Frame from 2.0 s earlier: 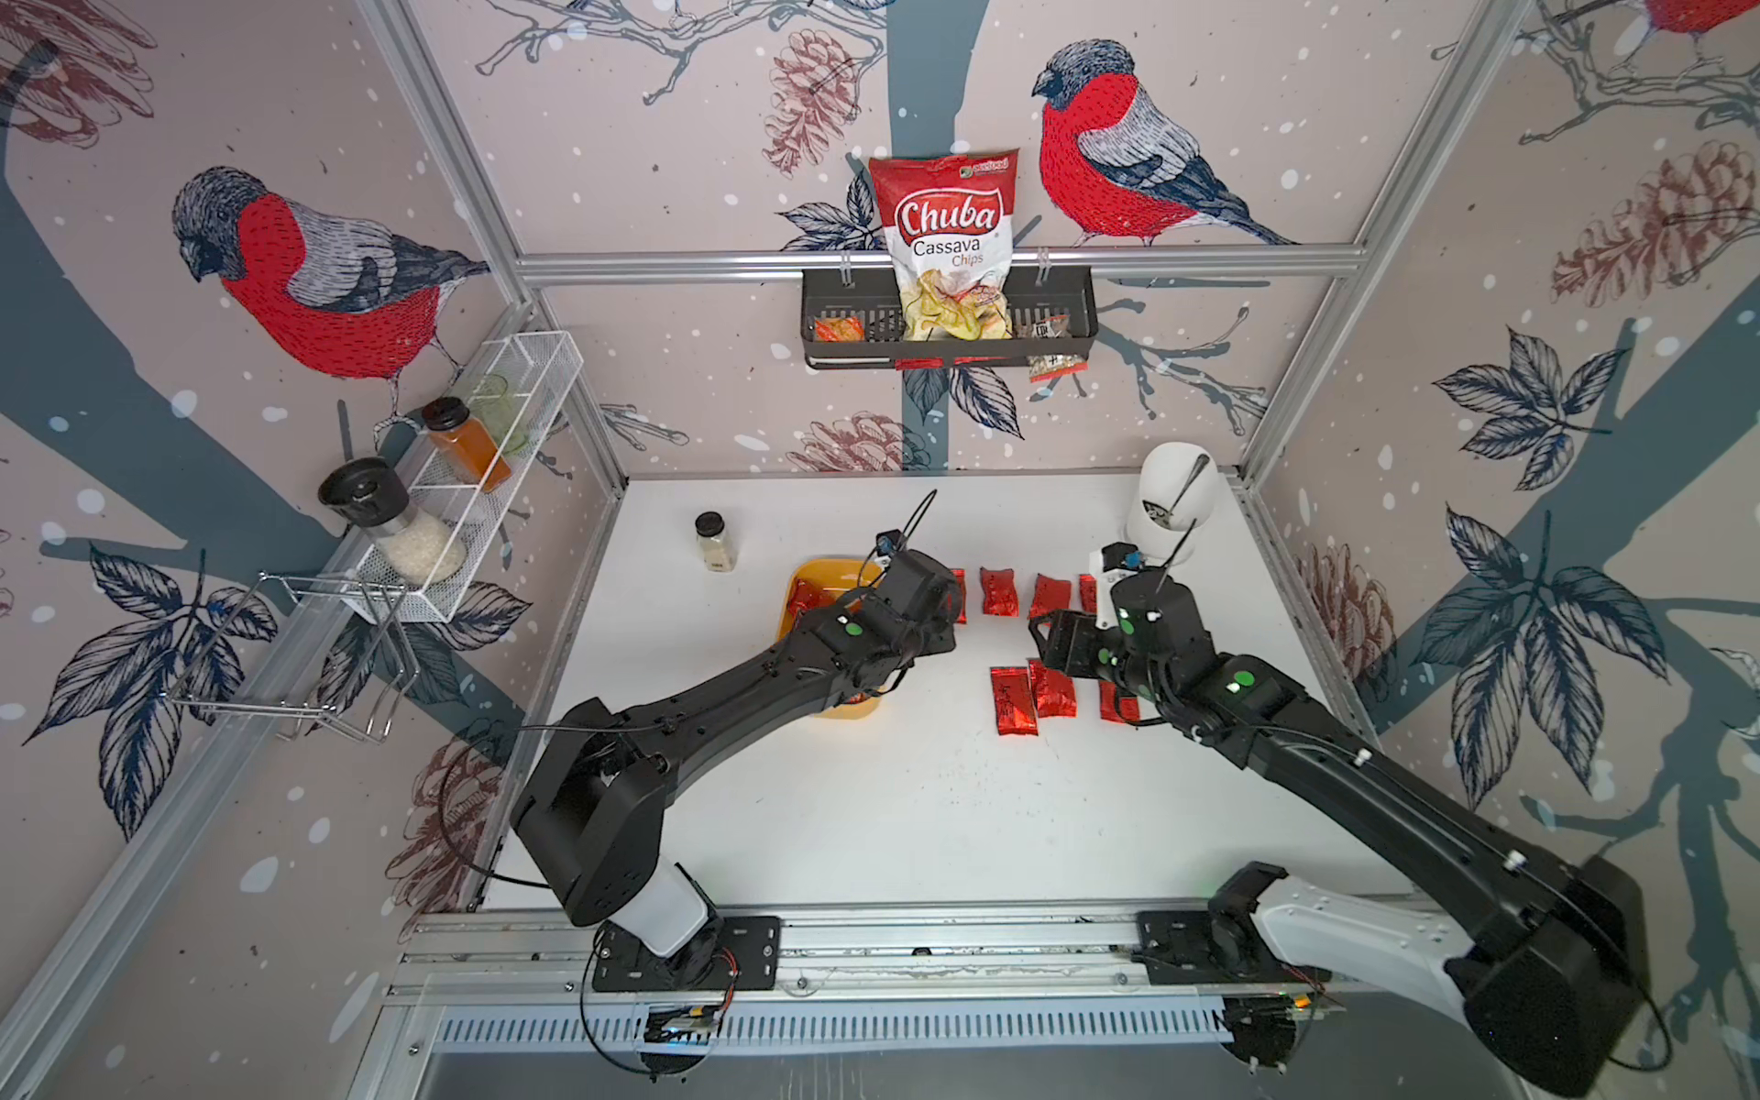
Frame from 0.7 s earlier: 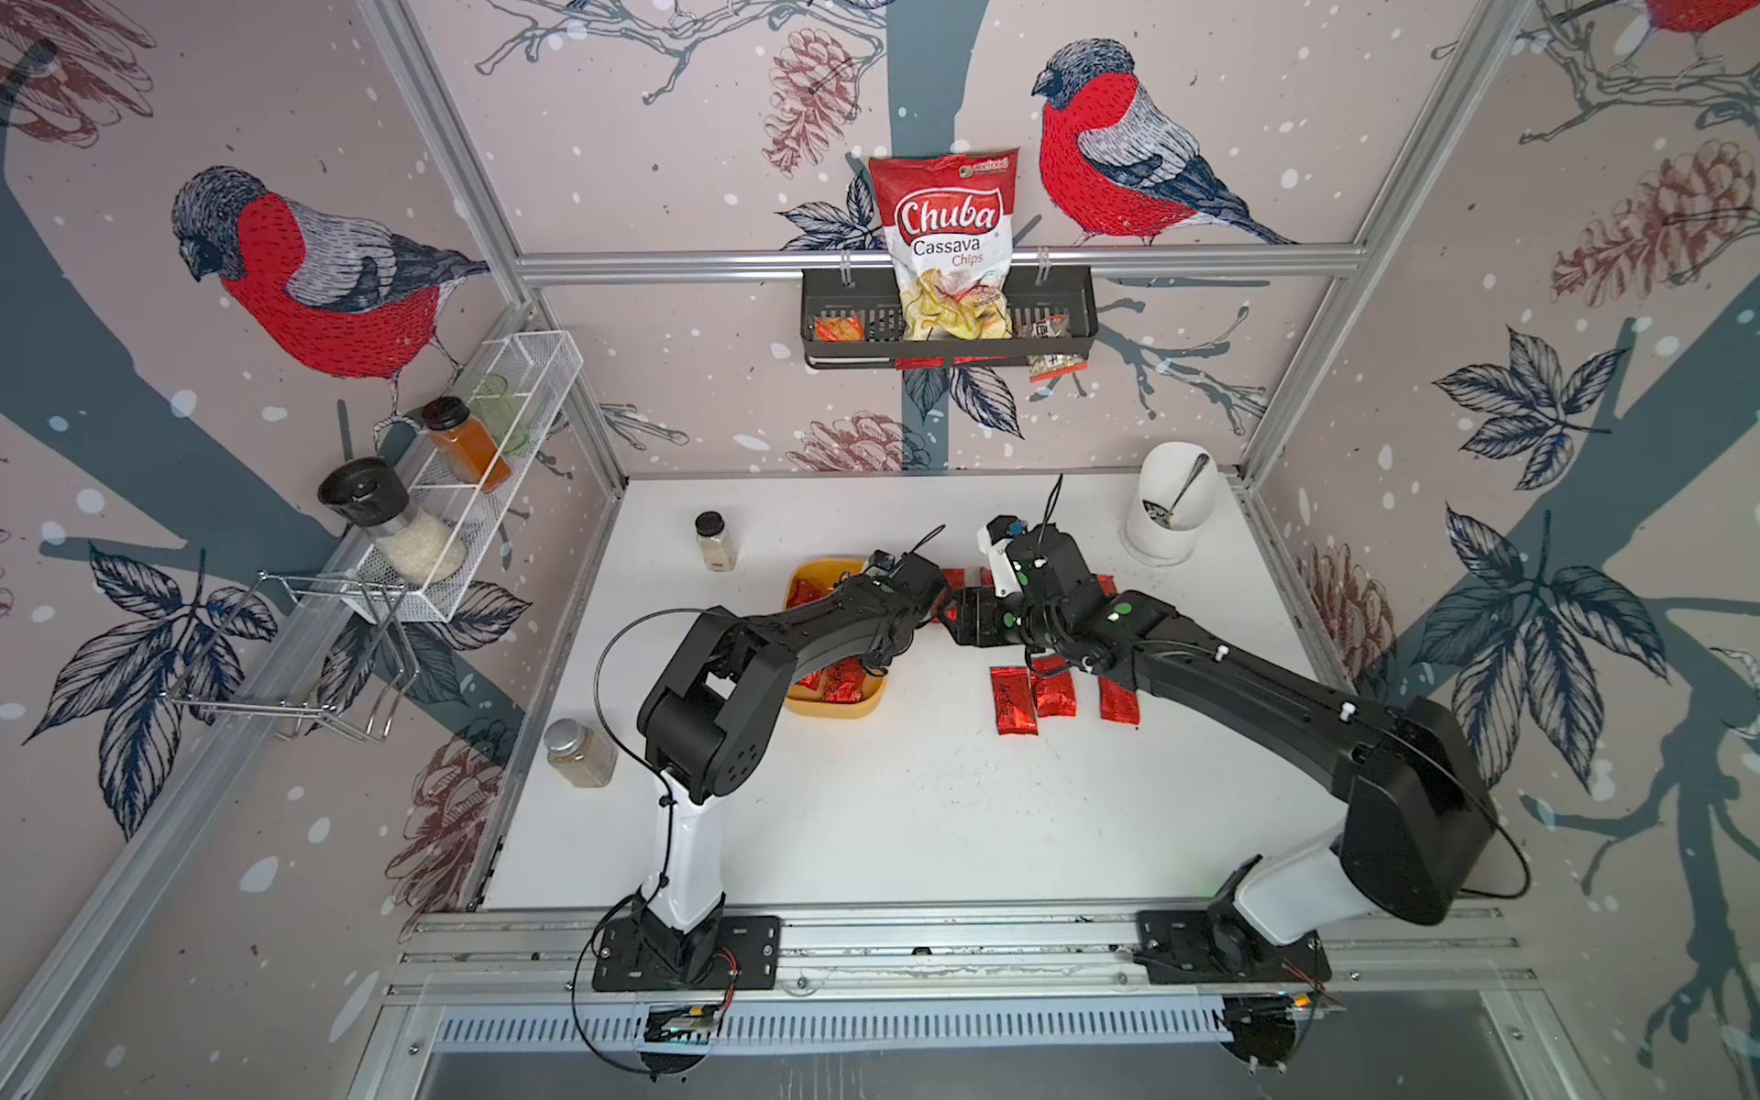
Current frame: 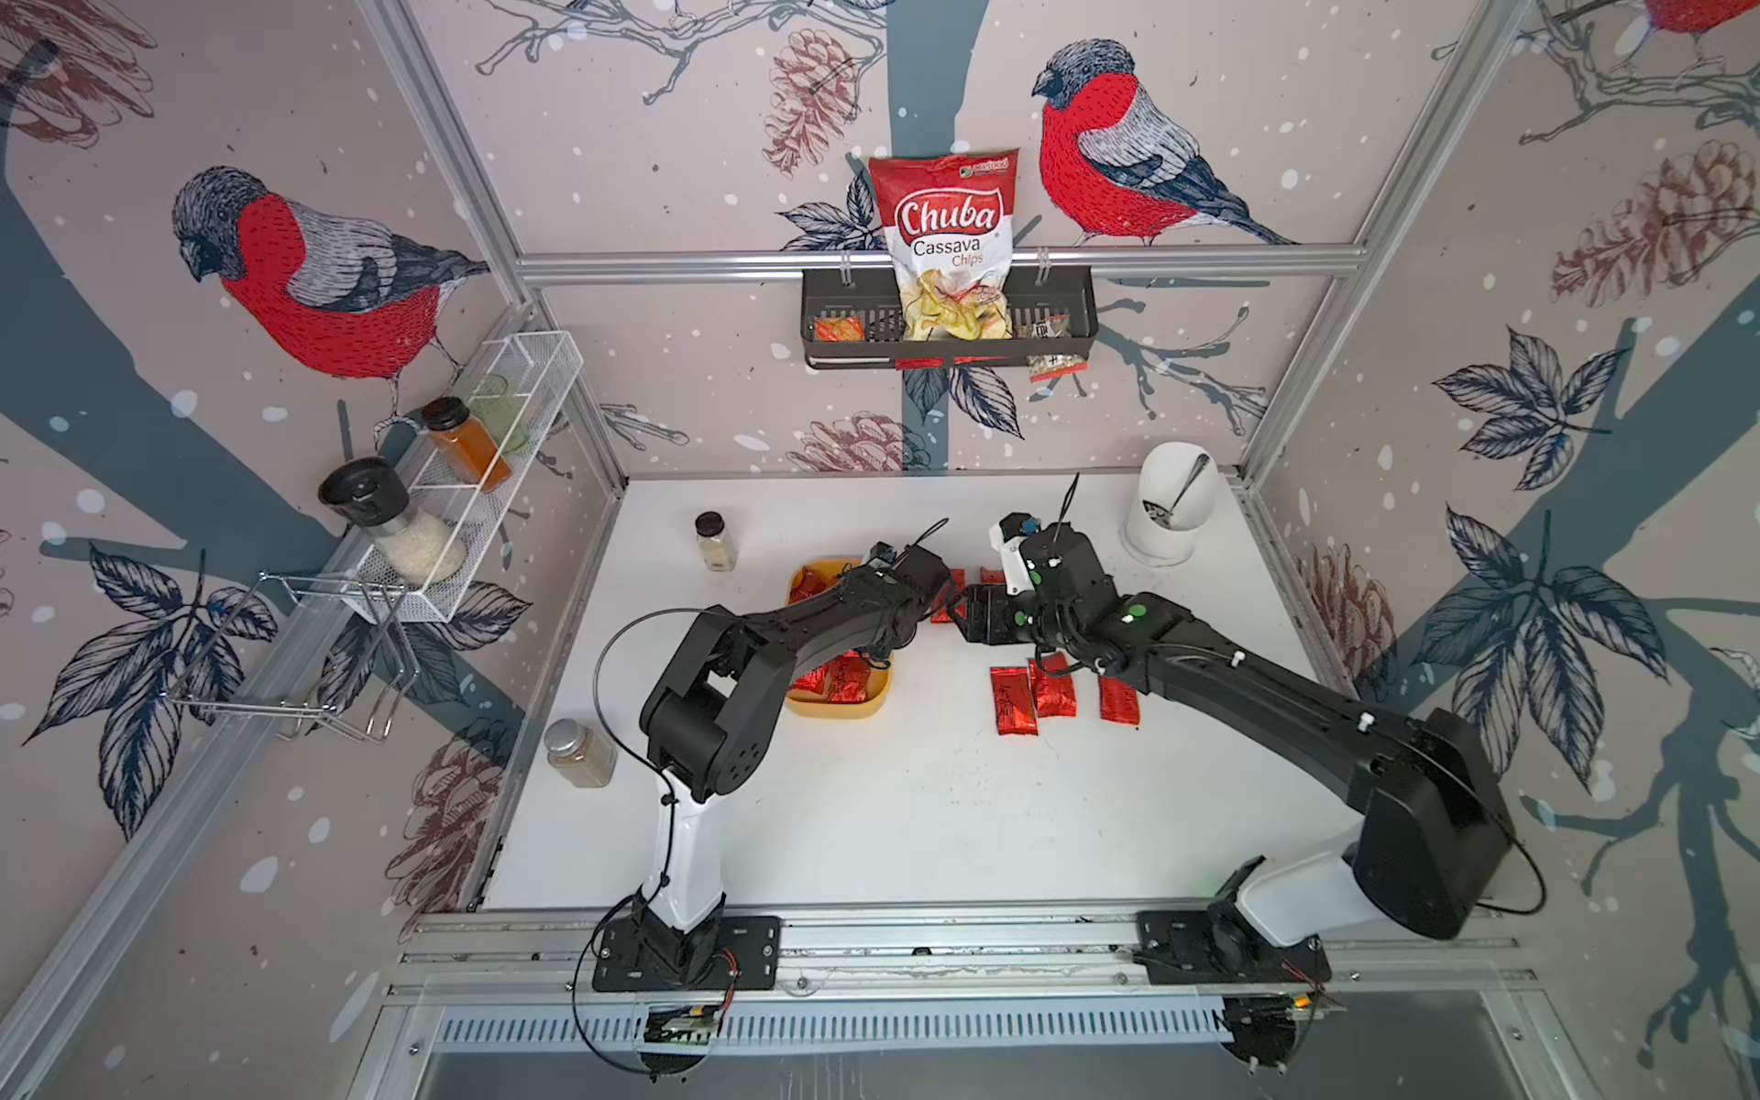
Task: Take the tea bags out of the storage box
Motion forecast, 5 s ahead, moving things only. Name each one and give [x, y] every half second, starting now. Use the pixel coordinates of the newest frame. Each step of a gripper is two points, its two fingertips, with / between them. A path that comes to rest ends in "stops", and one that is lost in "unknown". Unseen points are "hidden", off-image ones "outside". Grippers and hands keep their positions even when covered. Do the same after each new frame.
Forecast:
red tea bag: hidden [946, 611] hidden hidden [938, 690] stops
robot's left gripper: [839, 624]/[840, 624] [903, 636]/[904, 636] [965, 702]/[966, 702] [944, 701]/[980, 696] [879, 621]/[912, 612] [725, 644]/[753, 623] [731, 661]/[759, 639] [733, 658]/[761, 638] [733, 670]/[761, 650] [730, 691]/[761, 668] [753, 684]/[768, 674]
robot's right gripper: [948, 608]/[988, 606] [1001, 604]/[1042, 606] [1056, 623]/[1099, 627] [1062, 628]/[1106, 633] [1012, 609]/[1053, 612] [845, 609]/[877, 608] [808, 638]/[831, 638] [807, 642]/[824, 642] [810, 634]/[813, 634] [794, 621]/[824, 618] [797, 627]/[821, 625]

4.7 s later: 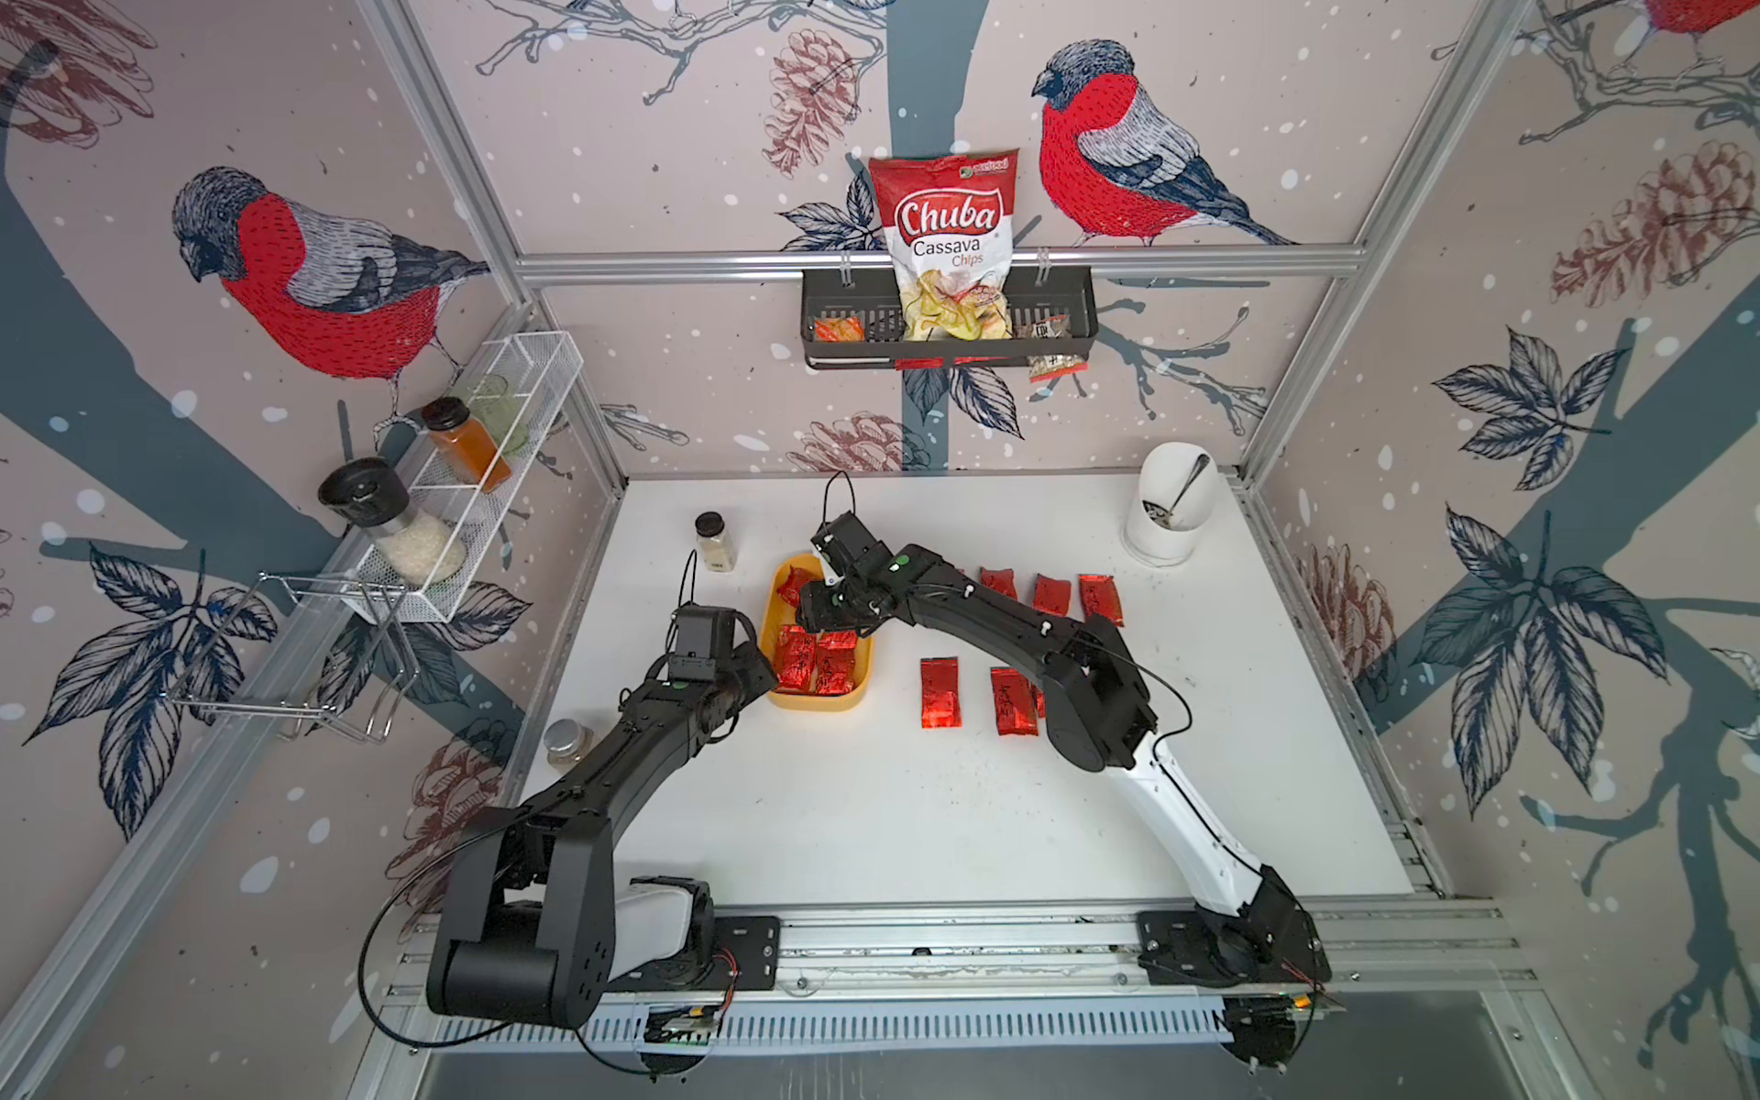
red tea bag: [795, 657] [792, 660] [795, 668] [792, 676] [795, 690] [795, 690] [795, 693] [795, 695] [795, 701] [797, 696] hidden
red tea bag: [833, 668] [833, 671] [836, 671] [831, 685] [836, 698] stops
red tea bag: [803, 588] [800, 588] [806, 588] [806, 602] hidden [814, 619] [815, 620] [817, 621] hidden hidden [819, 619]
robot's right gripper: [793, 618]/[823, 616] [799, 630]/[816, 629] [800, 643]/[802, 643] [802, 615]/[804, 615] [780, 650]/[813, 644] [792, 662]/[820, 656] [804, 676]/[809, 675] [799, 646]/[801, 646] [786, 694]/[821, 684] [794, 671]/[802, 669] [849, 660]/[854, 659]

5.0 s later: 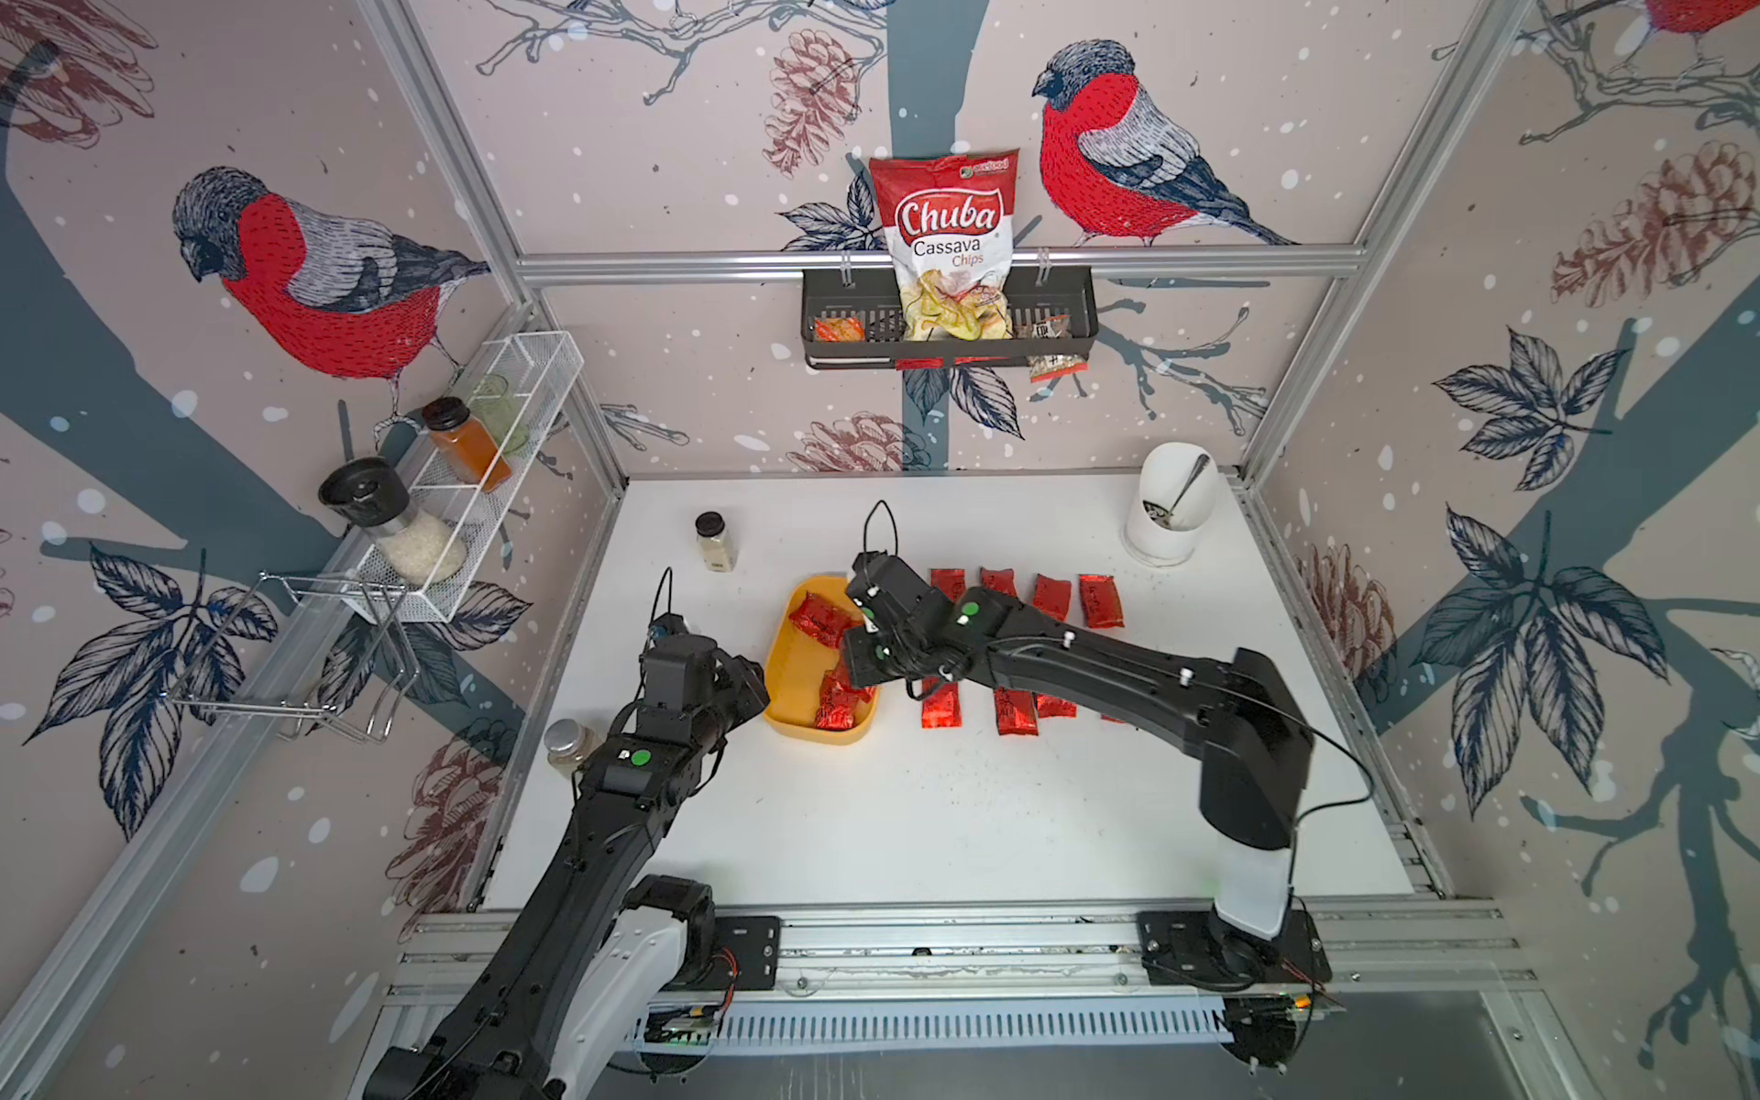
red tea bag: [839, 701] [839, 701] [839, 701] [839, 701] [839, 701] [834, 704] [819, 680] [910, 748] [987, 774] [1035, 780] [1037, 774]
robot's left gripper: [732, 686]/[760, 669] [774, 696]/[802, 682] [784, 704]/[813, 690] [784, 682]/[818, 669] [799, 665]/[832, 655] [829, 699]/[842, 697] [820, 655]/[823, 655] [901, 704]/[904, 703] [1013, 746]/[1015, 745] [1016, 764]/[1035, 756] [990, 721]/[1027, 707]
robot's right gripper: [850, 660]/[854, 659] [940, 775]/[943, 774] [930, 770]/[964, 770] [952, 720]/[998, 722] [949, 690]/[992, 691] [940, 682]/[982, 681] [940, 673]/[981, 672] [992, 674]/[1032, 675] [1051, 705]/[1091, 709] [1063, 711]/[1104, 716] [1062, 694]/[1105, 701]

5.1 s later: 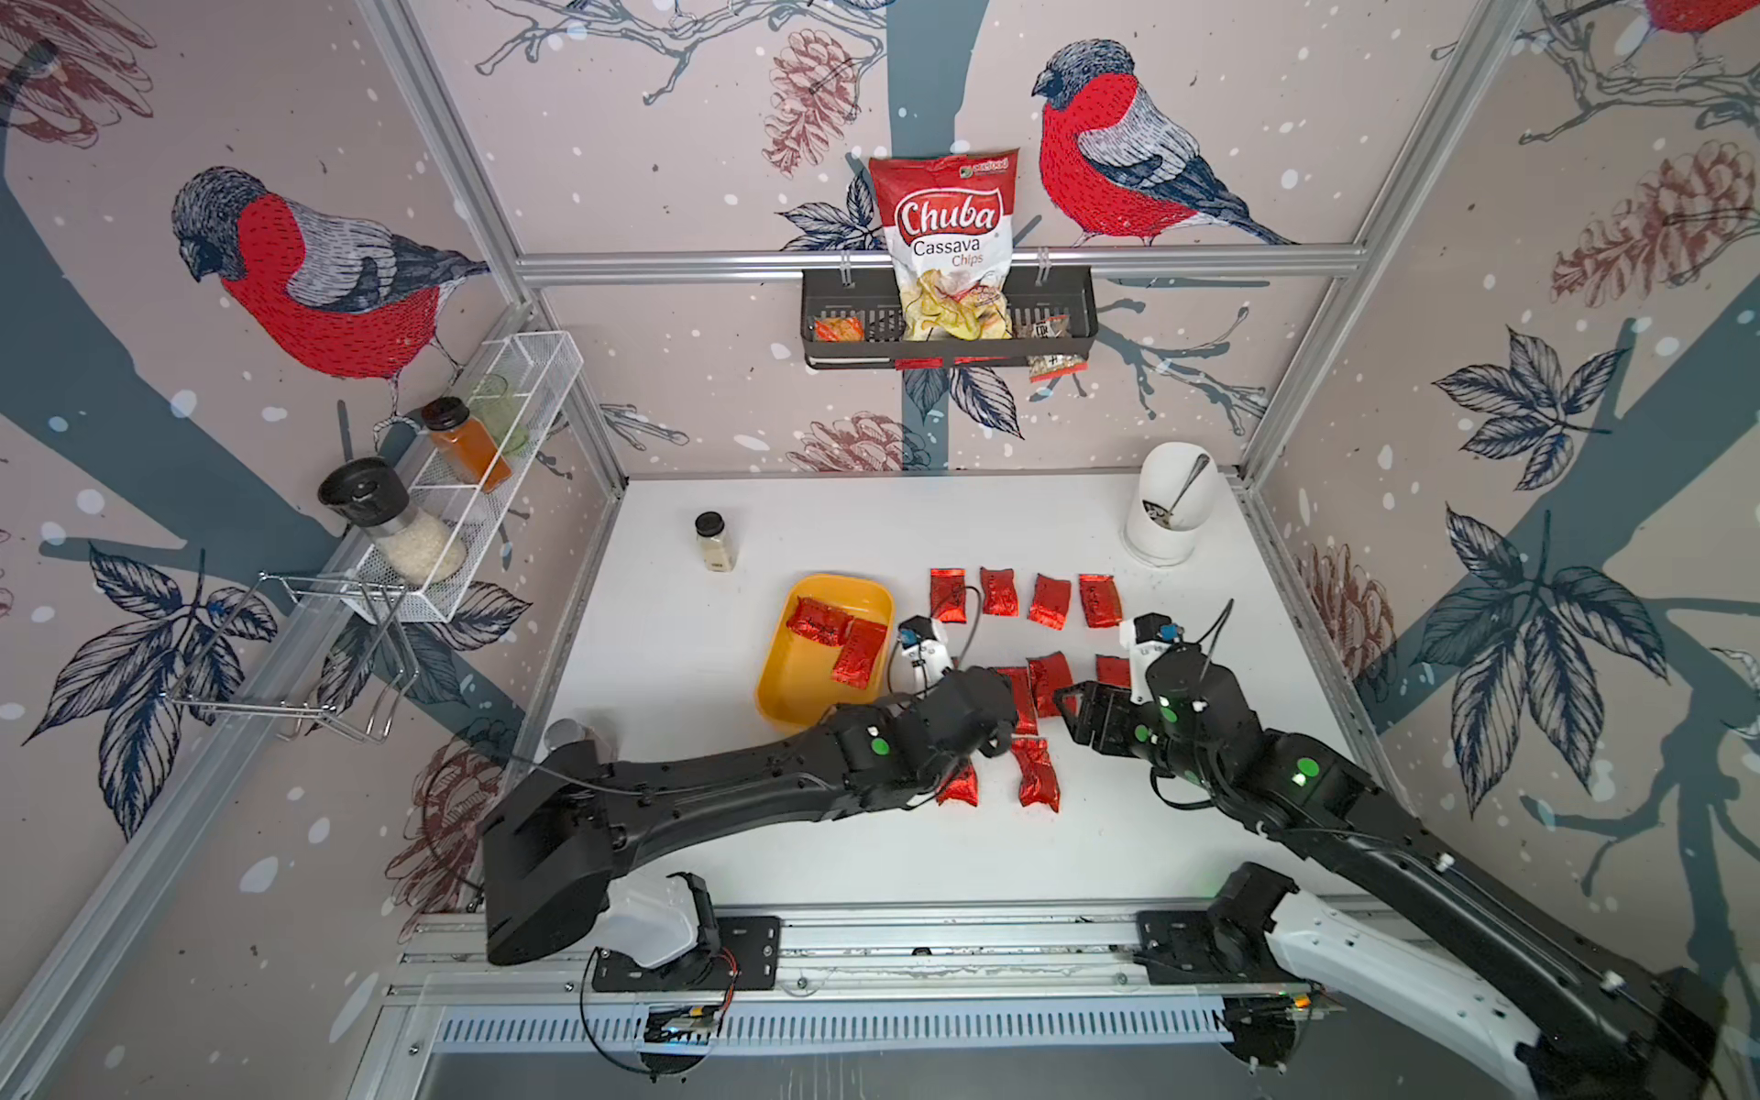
red tea bag: [858, 652] [858, 652] [858, 654] [850, 649] [891, 650] [1002, 716] [1090, 744] [1069, 766] stops
robot's left gripper: [966, 695]/[1004, 680] [821, 660]/[858, 641] [838, 659]/[864, 656] [841, 647]/[844, 646] [864, 659]/[867, 659] [990, 724]/[992, 723] [1088, 743]/[1090, 743] [1052, 771]/[1056, 770] [1061, 742]/[1100, 735] [907, 669]/[944, 656] [788, 682]/[816, 660]
robot's right gripper: [1056, 694]/[1099, 701] [990, 659]/[1032, 664] [967, 655]/[1007, 658] [969, 654]/[1008, 655] [998, 651]/[1037, 652] [1062, 667]/[1102, 671] [1097, 690]/[1140, 697] [1094, 691]/[1135, 699] [1096, 685]/[1138, 693] [1049, 659]/[1092, 665] [968, 630]/[1007, 632]

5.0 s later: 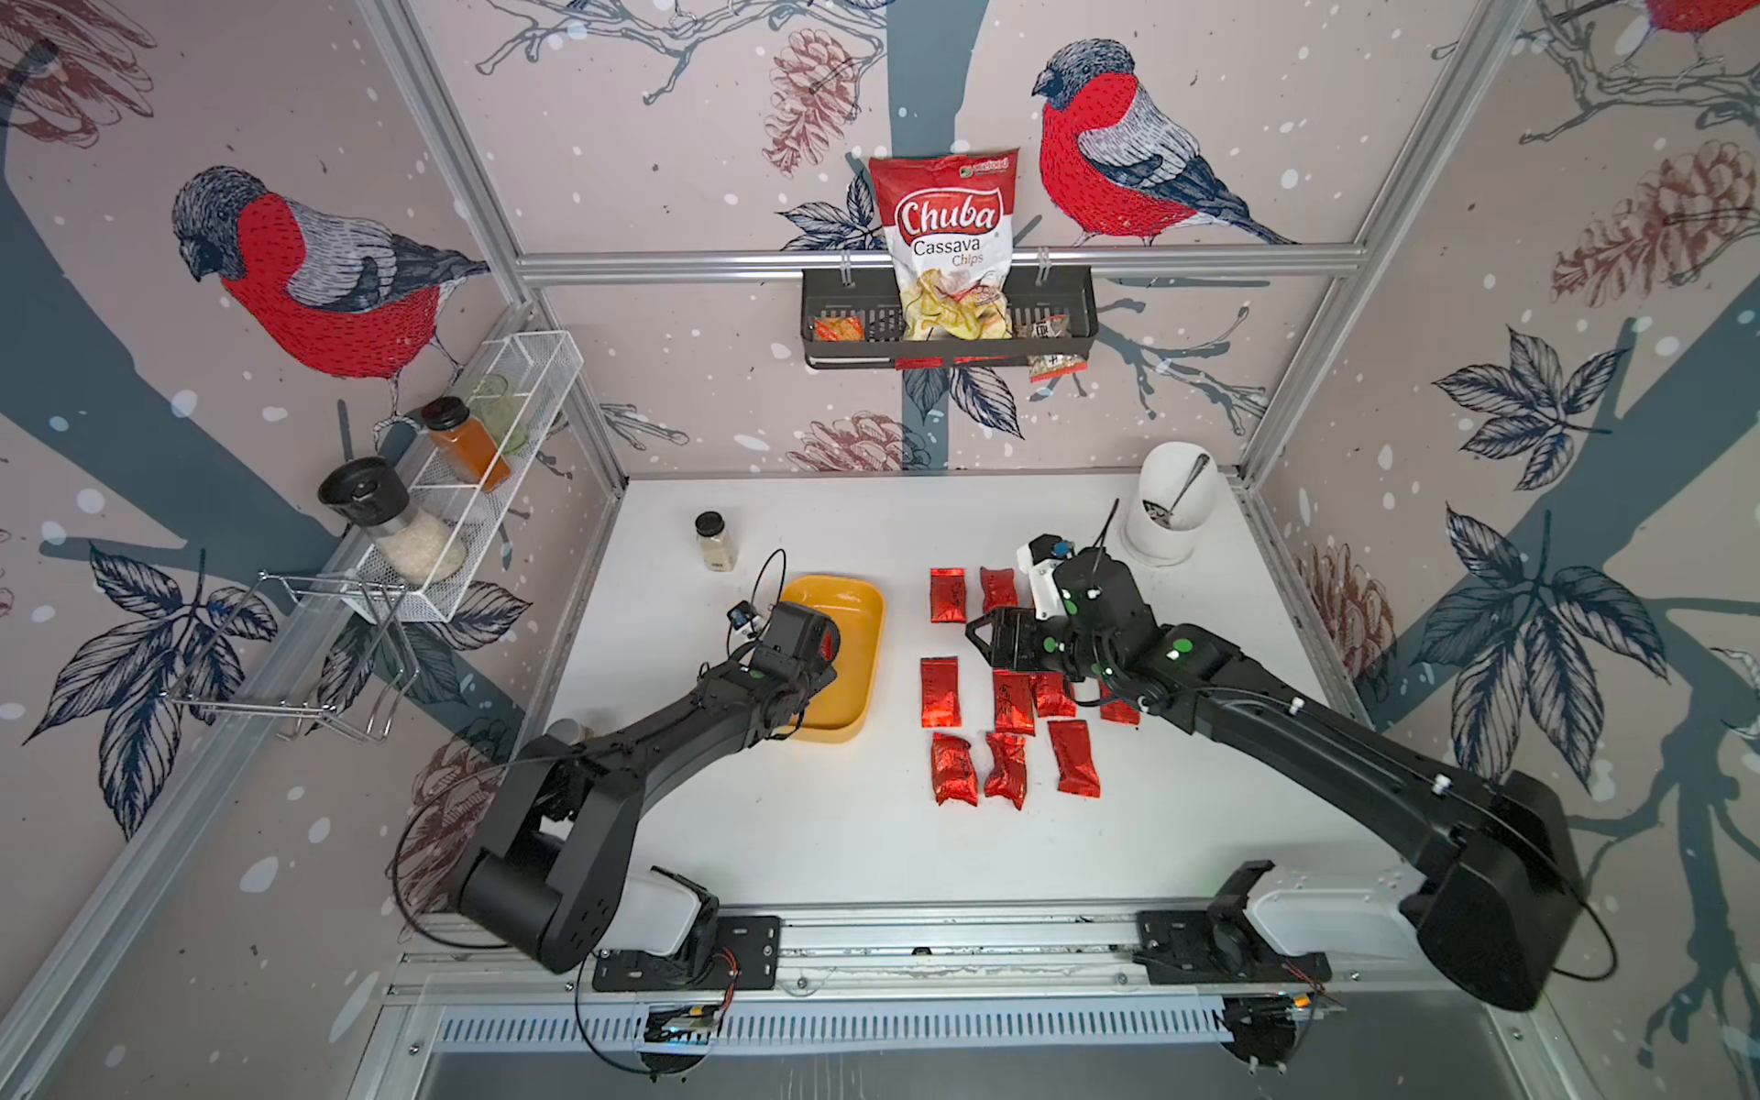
red tea bag: [806, 638] hidden hidden [937, 659] [1096, 745] [1137, 786] stops
robot's left gripper: [787, 682]/[816, 660] [805, 655]/[823, 642] [816, 642]/[817, 642] [921, 666]/[922, 666] [1097, 764]/[1098, 764] [1131, 798]/[1132, 799] [1091, 741]/[1122, 748] [906, 568]/[947, 566] [721, 531]/[793, 525] [644, 660]/[708, 639] [659, 639]/[722, 622]
robot's right gripper: [968, 630]/[1007, 632] [960, 636]/[997, 636] [969, 632]/[1005, 633] [1055, 610]/[1094, 615] [1140, 626]/[1179, 639] [1144, 636]/[1184, 650] [1133, 616]/[1184, 634] [1105, 517]/[1167, 545] [1135, 499]/[1201, 520] [1188, 611]/[1261, 637] [1192, 616]/[1262, 642]

